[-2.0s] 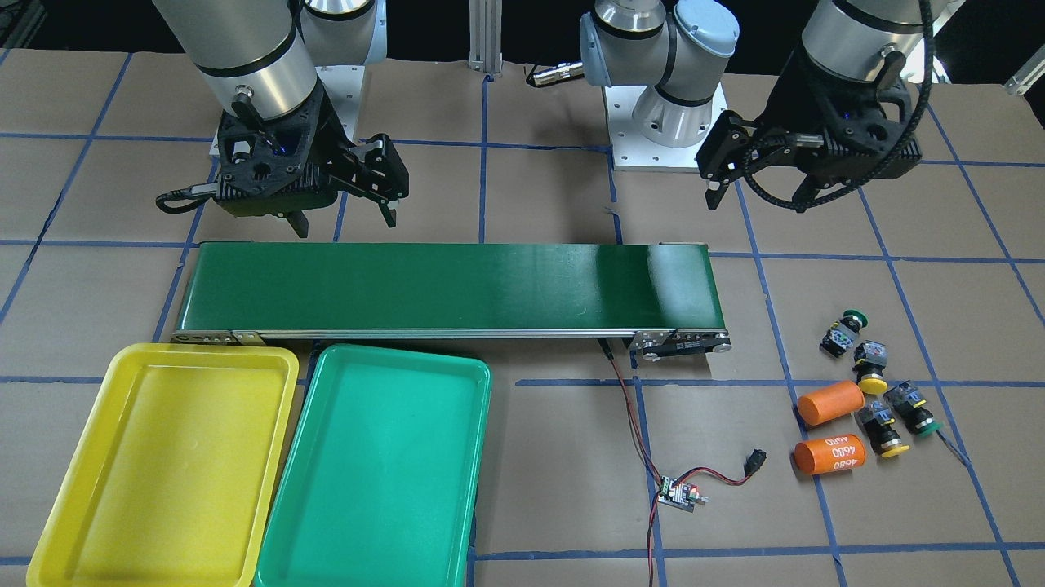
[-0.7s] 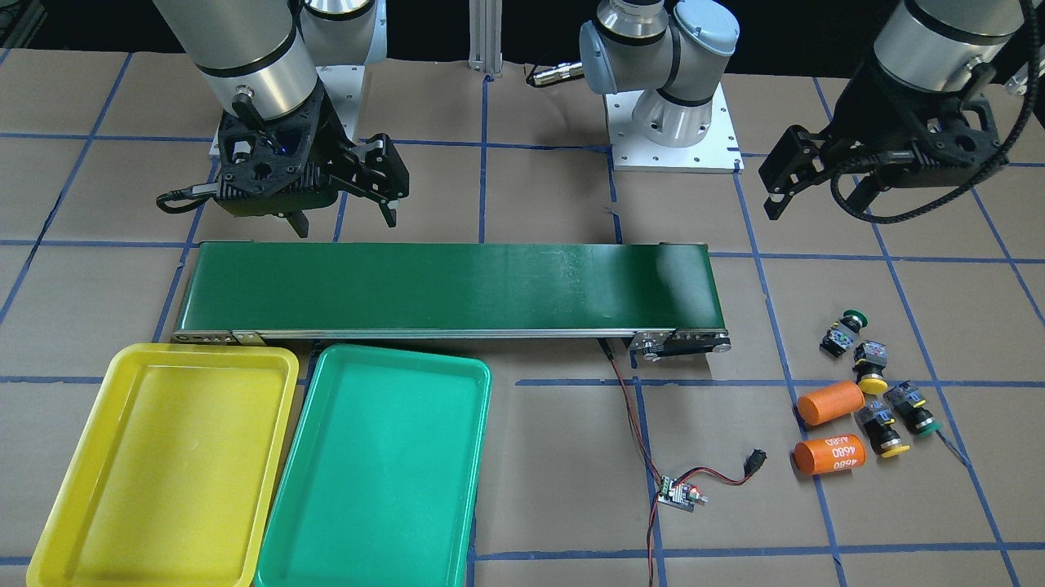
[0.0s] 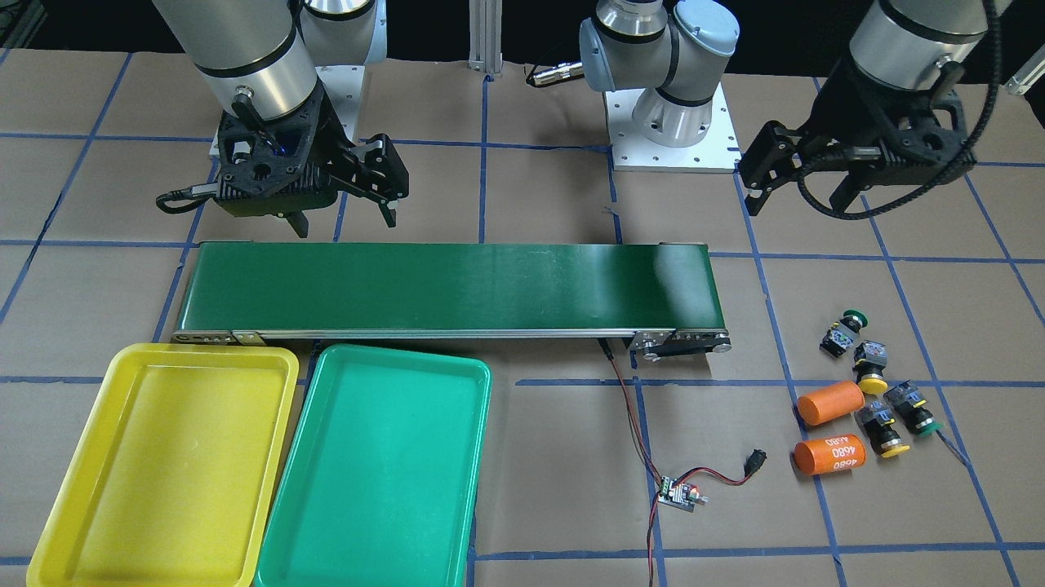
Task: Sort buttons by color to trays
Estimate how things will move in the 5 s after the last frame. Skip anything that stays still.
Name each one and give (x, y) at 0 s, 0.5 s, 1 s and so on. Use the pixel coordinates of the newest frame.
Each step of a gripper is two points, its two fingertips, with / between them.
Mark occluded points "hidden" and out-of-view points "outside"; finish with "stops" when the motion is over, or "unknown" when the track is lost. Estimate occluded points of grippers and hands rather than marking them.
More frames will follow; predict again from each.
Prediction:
robot's left gripper: (825, 209)/(746, 211) (835, 212)/(755, 215) (885, 306)/(808, 317) (901, 420)/(830, 425) (890, 446)/(826, 453) (882, 442)/(822, 449) (878, 445)/(819, 451) (873, 451)/(814, 456) (869, 454)/(811, 459) (864, 454)/(806, 458) (856, 453)/(799, 456)
robot's right gripper: (388, 220)/(309, 230) (388, 220)/(309, 229) (373, 223)/(292, 230) stops

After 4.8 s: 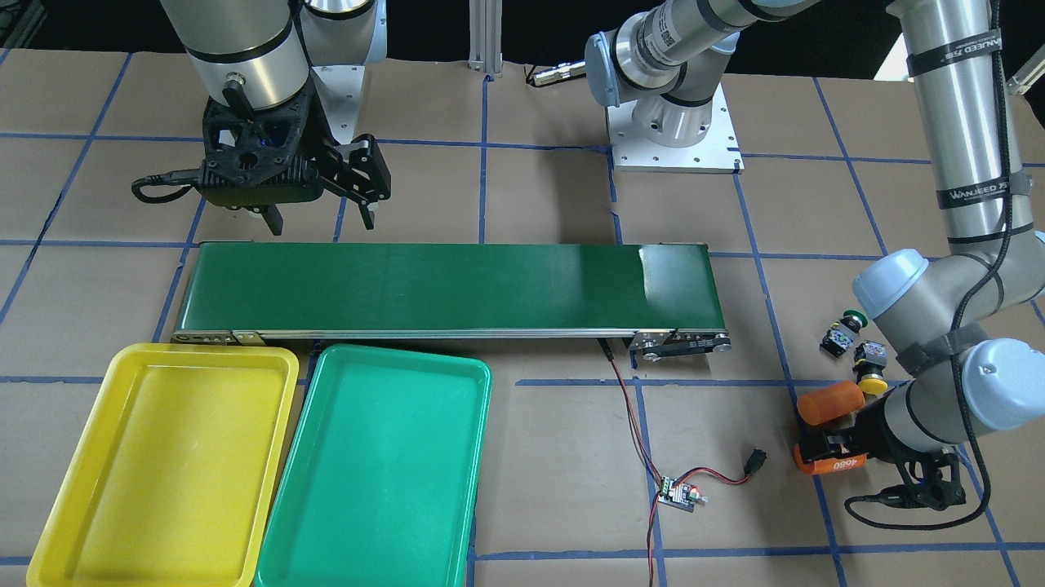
orange cylinder with white 4680 print: (829, 455) (823, 444) (816, 433) (797, 411) (746, 358) (694, 304) (667, 281) (661, 282) (654, 283) (645, 284) (634, 284)
robot's left gripper: (859, 453)/(802, 457) (854, 455)/(800, 458) (862, 450)/(806, 453) (804, 375)/(743, 375) (728, 303)/(670, 299) (704, 284)/(651, 280) (697, 277)/(644, 272) (707, 282)/(651, 278) (790, 297)/(725, 298) (887, 362)/(826, 373) (891, 410)/(837, 424)
robot's right gripper: (367, 222)/(284, 228) (368, 222)/(285, 227) (368, 222)/(285, 228) (358, 224)/(274, 228) (313, 224)/(229, 224) stops

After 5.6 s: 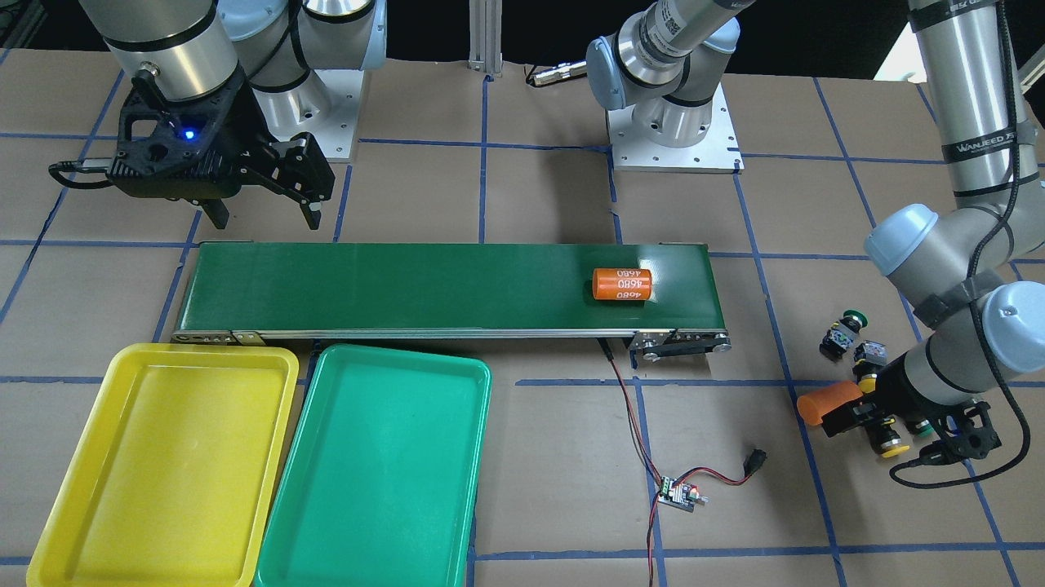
orange cylinder with white 4680 print: (622, 284) (607, 284) (600, 284) (593, 284) (580, 284) (567, 284) (553, 284) (543, 283) (532, 282) (522, 282) (511, 282)
plain orange cylinder: (829, 403) (829, 403) (829, 403) (829, 403) (831, 402) (832, 401) (832, 399) (784, 345) (735, 291) (712, 286) (694, 290)
robot's left gripper: (874, 411)/(825, 429) (872, 405)/(824, 424) (872, 405)/(824, 424) (868, 403)/(821, 423) (860, 400)/(813, 419) (849, 396)/(805, 413) (855, 392)/(811, 409) (833, 359)/(781, 370) (763, 284)/(706, 286) (728, 287)/(676, 287) (719, 288)/(663, 288)

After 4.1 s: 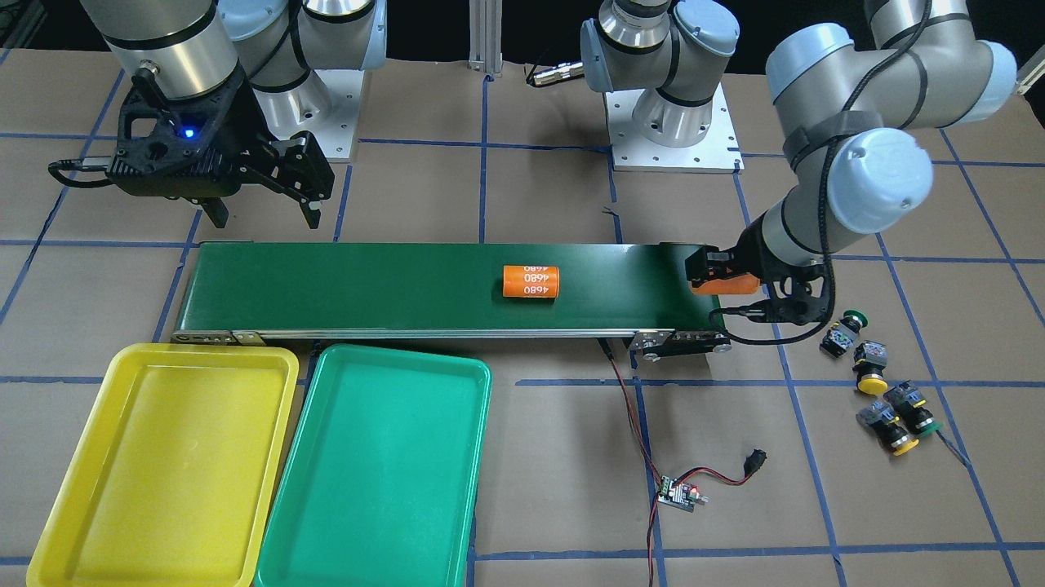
orange cylinder with white 4680 print: (531, 282) (520, 282) (510, 282) (499, 282) (489, 282) (478, 282) (466, 282) (455, 282) (443, 282) (431, 282) (419, 282)
plain orange cylinder: (727, 282) (709, 287) (691, 291) (680, 289) (670, 289) (659, 289) (648, 289) (637, 289) (626, 289) (614, 289) (602, 287)
yellow push button with black body: (888, 429) (888, 429) (888, 429) (888, 429) (888, 429) (888, 429) (888, 429) (888, 429) (886, 429) (883, 429) (866, 414)
robot's left gripper: (753, 280)/(697, 281) (726, 289)/(674, 289) (719, 287)/(663, 287) (736, 283)/(677, 283) (852, 320)/(790, 330) (913, 390)/(855, 403) (919, 416)/(864, 430) (908, 423)/(855, 436) (904, 424)/(852, 437) (892, 427)/(858, 435) (880, 421)/(859, 424)

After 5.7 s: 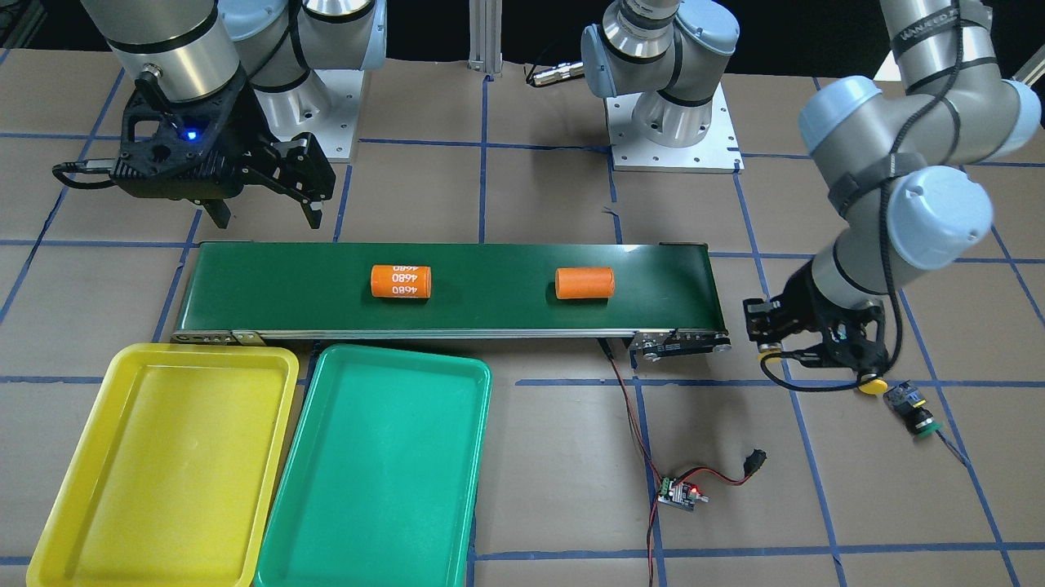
orange cylinder with white 4680 print: (400, 282) (388, 282) (378, 282) (367, 282) (354, 282) (341, 281) (328, 280) (317, 280) (306, 280) (294, 280) (283, 280)
plain orange cylinder: (585, 284) (573, 284) (562, 284) (552, 284) (539, 284) (527, 284) (514, 284) (503, 284) (492, 284) (481, 284) (470, 284)
yellow push button with black body: (767, 333) (710, 309) (695, 298) (684, 289) (670, 289) (657, 289) (644, 289) (633, 289) (622, 289) (611, 289) (601, 289)
green push button with black body: (913, 409) (913, 409) (913, 409) (913, 409) (913, 409) (913, 409) (913, 409) (913, 409) (914, 409) (890, 394) (846, 365)
robot's left gripper: (776, 340)/(755, 340) (713, 305)/(693, 305) (696, 290)/(677, 289) (703, 285)/(671, 284) (777, 296)/(717, 299) (898, 344)/(838, 354) (957, 393)/(901, 405) (958, 403)/(907, 417) (934, 406)/(894, 417) (941, 409)/(922, 414) (910, 383)/(887, 384)
robot's right gripper: (313, 222)/(230, 221) (314, 221)/(230, 221) (312, 213)/(228, 215) (315, 202)/(230, 211) (316, 197)/(231, 207) (314, 197)/(229, 206) (313, 199)/(228, 203) stops

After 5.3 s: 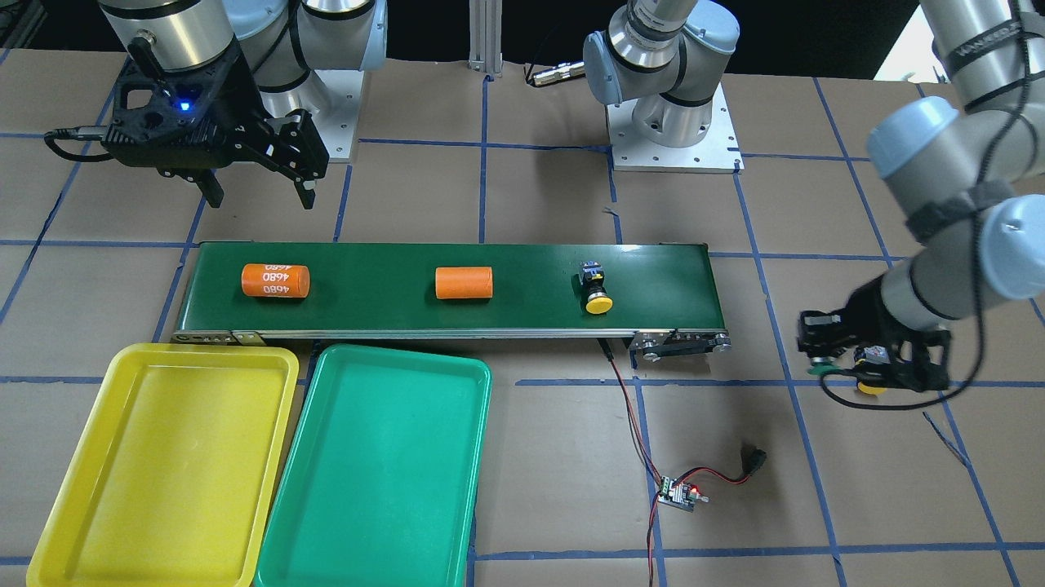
orange cylinder with white 4680 print: (276, 280) (264, 280) (252, 280) (241, 280) (230, 280) (218, 280) (205, 280) (193, 280) (178, 281) (143, 291) (114, 298)
plain orange cylinder: (464, 284) (452, 284) (441, 284) (430, 283) (419, 282) (408, 282) (397, 282) (386, 282) (375, 282) (364, 282) (356, 282)
yellow push button with black body: (594, 289) (584, 289) (573, 289) (563, 289) (553, 289) (542, 289) (531, 289) (520, 289) (509, 289) (499, 289) (491, 289)
green push button with black body: (818, 347) (763, 320) (707, 293) (692, 288) (685, 287) (674, 287) (664, 287) (653, 287) (642, 287) (633, 287) (625, 287)
yellow push button with black body: (870, 369) (870, 369) (870, 369) (870, 369) (870, 369) (870, 369) (870, 369) (870, 369) (872, 368) (889, 360) (903, 354)
robot's left gripper: (827, 350)/(805, 349) (746, 325)/(725, 323) (713, 294)/(693, 291) (710, 287)/(685, 283) (755, 301)/(696, 292) (871, 342)/(806, 339) (919, 380)/(857, 374) (909, 390)/(853, 376) (888, 391)/(846, 378) (892, 386)/(867, 379) (904, 367)/(877, 363)

